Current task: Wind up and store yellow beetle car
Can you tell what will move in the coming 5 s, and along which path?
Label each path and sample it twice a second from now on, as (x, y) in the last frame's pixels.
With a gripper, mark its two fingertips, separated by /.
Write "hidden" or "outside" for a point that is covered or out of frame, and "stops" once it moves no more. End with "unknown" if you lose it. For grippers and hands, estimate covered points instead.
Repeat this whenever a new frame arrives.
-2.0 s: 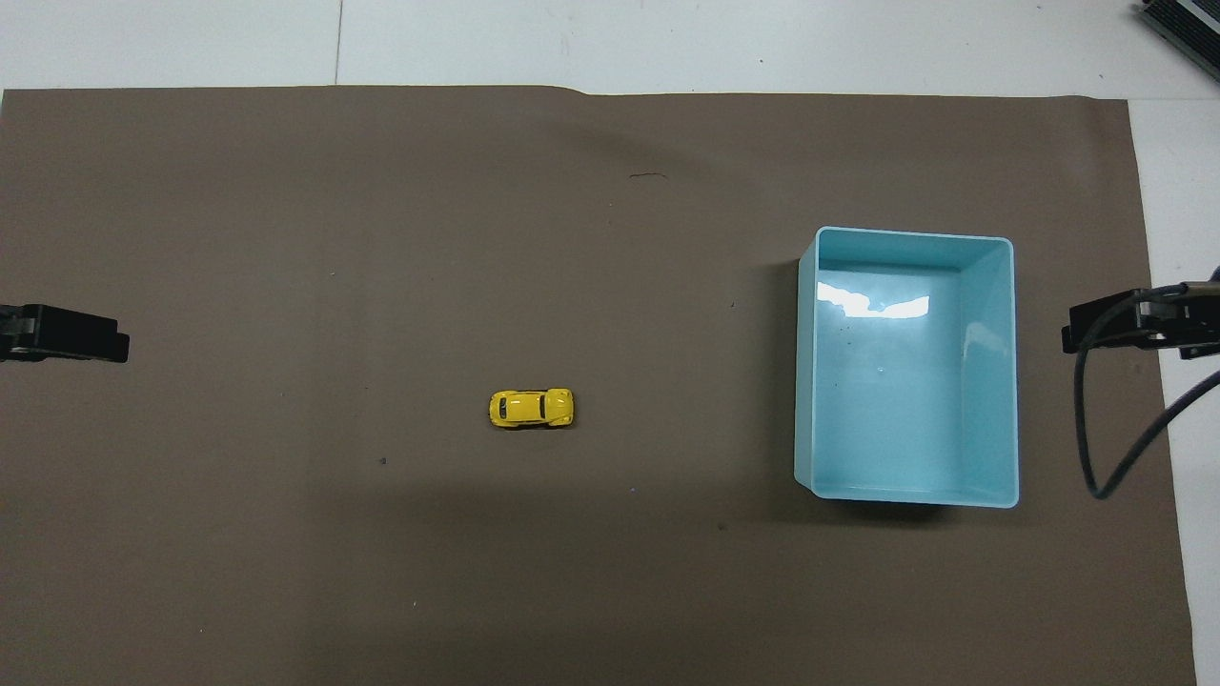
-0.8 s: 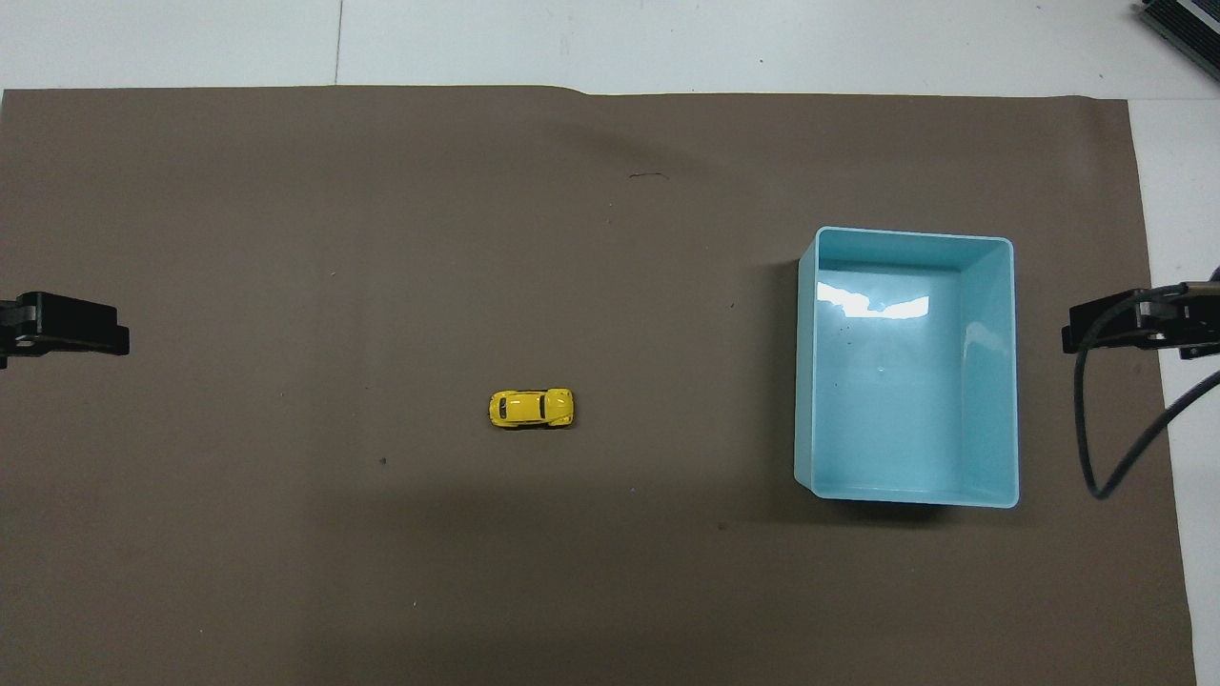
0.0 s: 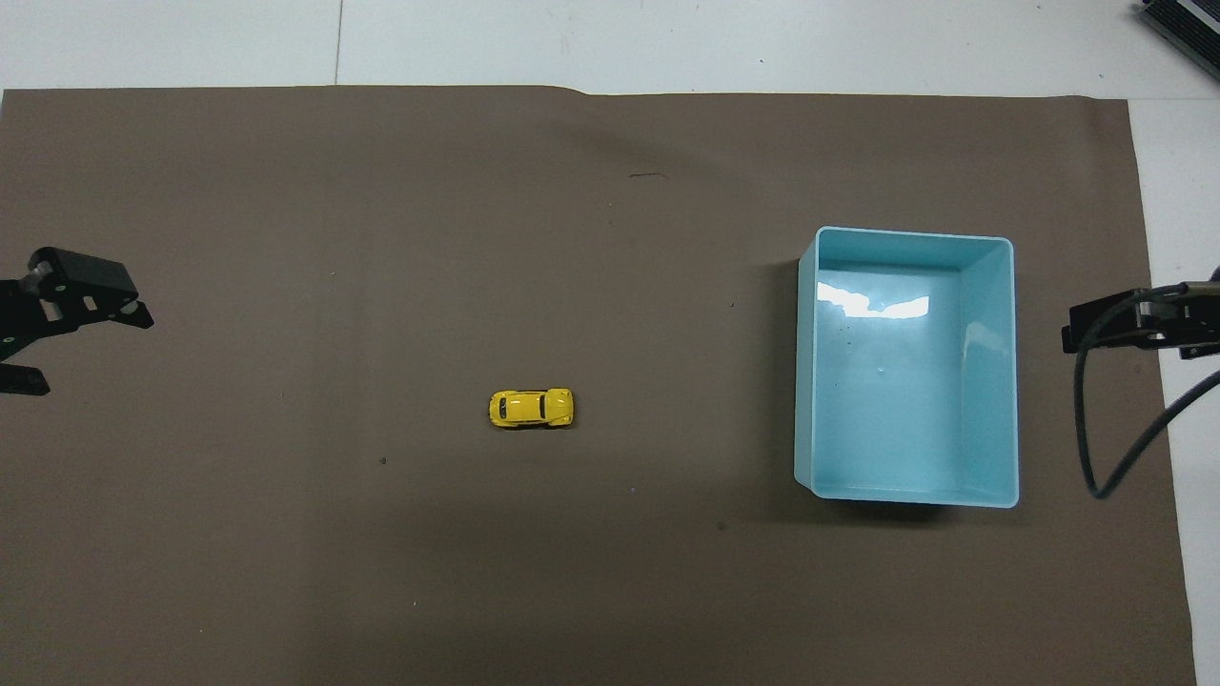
yellow beetle toy car: (532, 408) (532, 408) (532, 408) (532, 408) (532, 408) (532, 407) (532, 406) (532, 406) (503, 404) (482, 402) (473, 402)
robot's left gripper: (194, 298)/(154, 401) (256, 301)/(264, 394) (370, 307)/(394, 385) (483, 344)/(508, 411) (499, 362)/(522, 427) (517, 374)/(537, 438) (523, 386)/(534, 423) (518, 389)/(526, 420) (495, 387)/(504, 418) (470, 384)/(480, 414) (463, 384)/(473, 415)

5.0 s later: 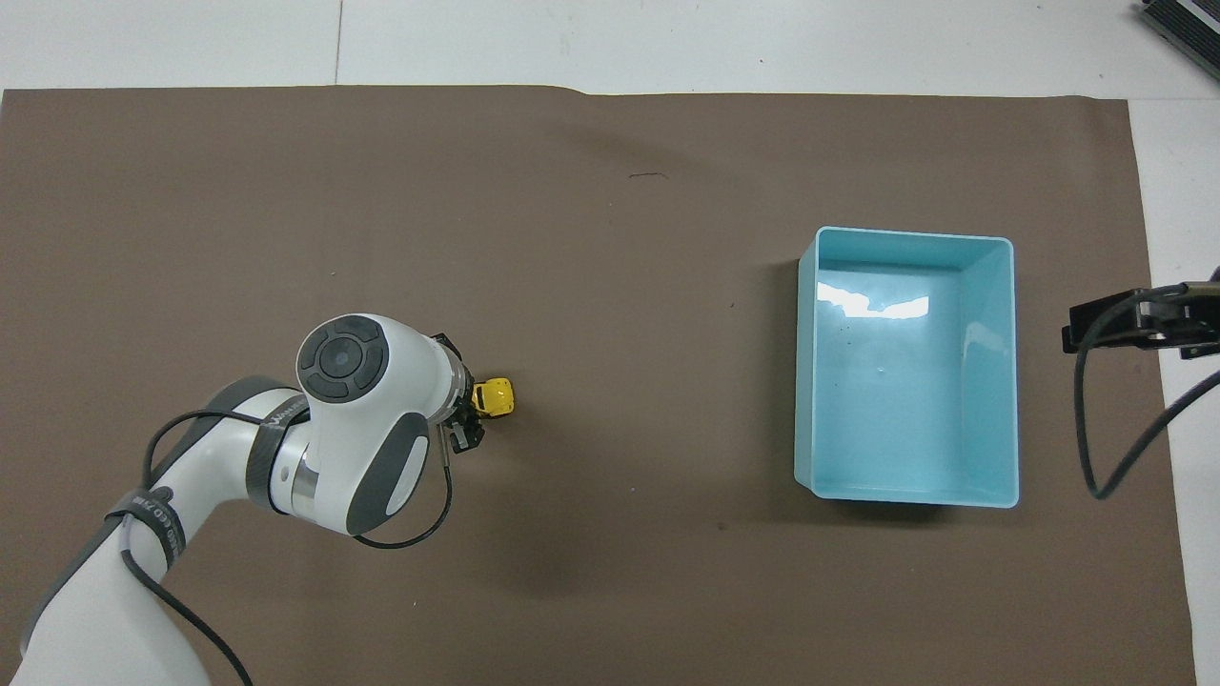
yellow beetle toy car: (473, 402) (467, 402) (447, 402) (439, 402) (442, 400) (582, 376) (725, 349) (747, 343) stops
robot's left gripper: (462, 384)/(472, 415) (449, 384)/(459, 414) (430, 385)/(440, 415) (429, 384)/(439, 415) (411, 349)/(434, 411) (412, 321)/(436, 385) (376, 255)/(408, 326) (343, 197)/(383, 280) (320, 152)/(337, 253) (263, 145)/(240, 249) (239, 198)/(161, 275)
robot's right gripper: (1183, 344)/(1073, 339) (1183, 344)/(1073, 339) (1183, 344)/(1073, 339) (1183, 344)/(1073, 339) (1183, 344)/(1073, 339) (1183, 344)/(1073, 339) (1183, 344)/(1073, 339) (1188, 347)/(1077, 342) (1181, 361)/(1072, 356) (1095, 354)/(993, 342) (1023, 348)/(939, 295)

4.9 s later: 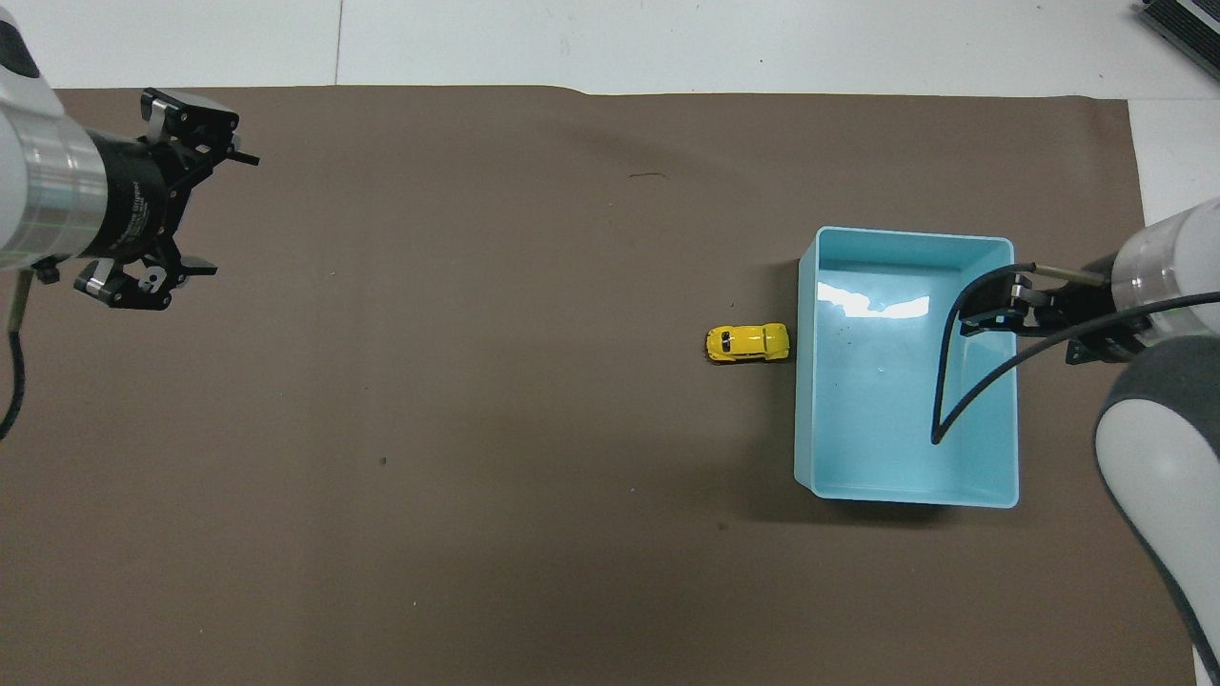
yellow beetle toy car: (747, 343) (747, 343) (747, 343) (747, 343) (747, 343) (750, 348) (749, 352) (746, 354) (761, 345) (781, 347) (867, 347)
robot's left gripper: (241, 190)/(175, 277) (199, 212)/(97, 258) (193, 285)/(81, 293) (164, 325)/(49, 317) (160, 328)/(45, 320) (160, 328)/(46, 321) (133, 326)/(17, 323) stops
robot's right gripper: (1042, 347)/(953, 302) (946, 343)/(889, 273) (852, 356)/(832, 279) (786, 364)/(781, 291) (759, 382)/(753, 315) (759, 388)/(750, 327) (748, 372)/(742, 339) (762, 359)/(756, 324) (780, 363)/(767, 324) (824, 365)/(792, 337) (902, 343)/(860, 332)

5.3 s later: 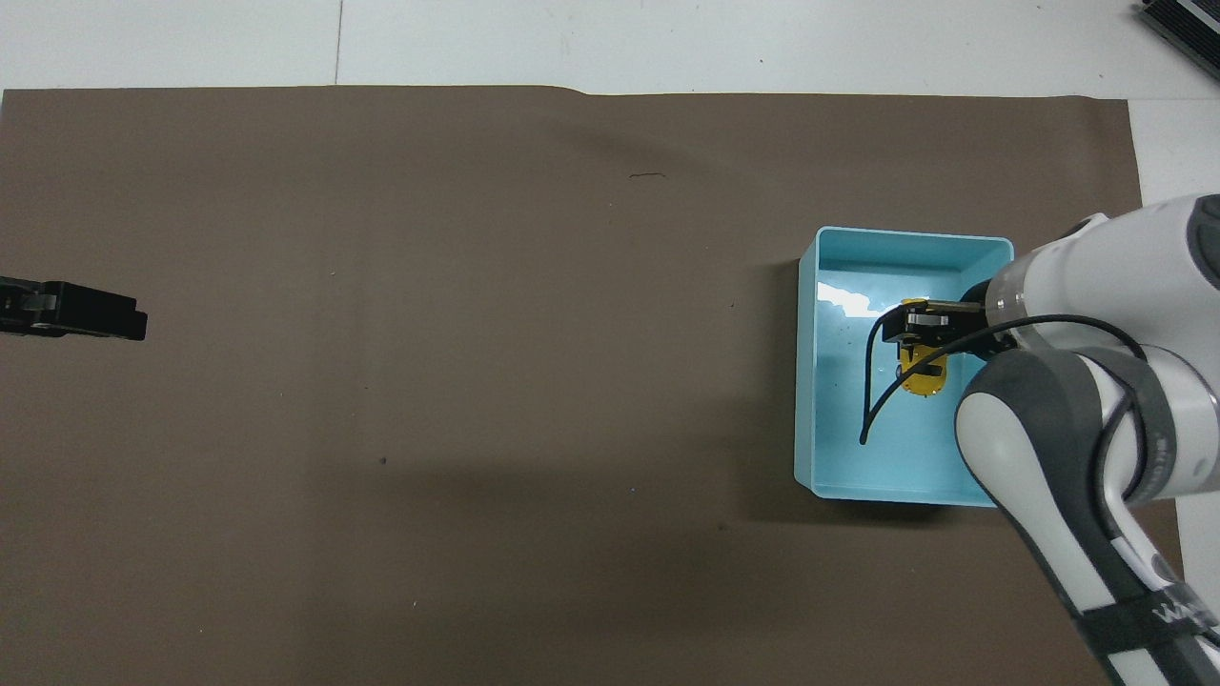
yellow beetle toy car: (921, 347) (936, 356) (933, 408) (916, 418) (899, 420) (888, 420) stops
robot's right gripper: (942, 346)/(902, 341) (964, 386)/(927, 386) (952, 407)/(918, 410) (936, 417)/(903, 419) (912, 421)/(880, 423) (924, 394)/(862, 401) (1011, 353)/(936, 358) (1087, 347)/(995, 336) (1141, 356)/(1034, 335) (1184, 364)/(1069, 341) (1186, 360)/(1071, 339)

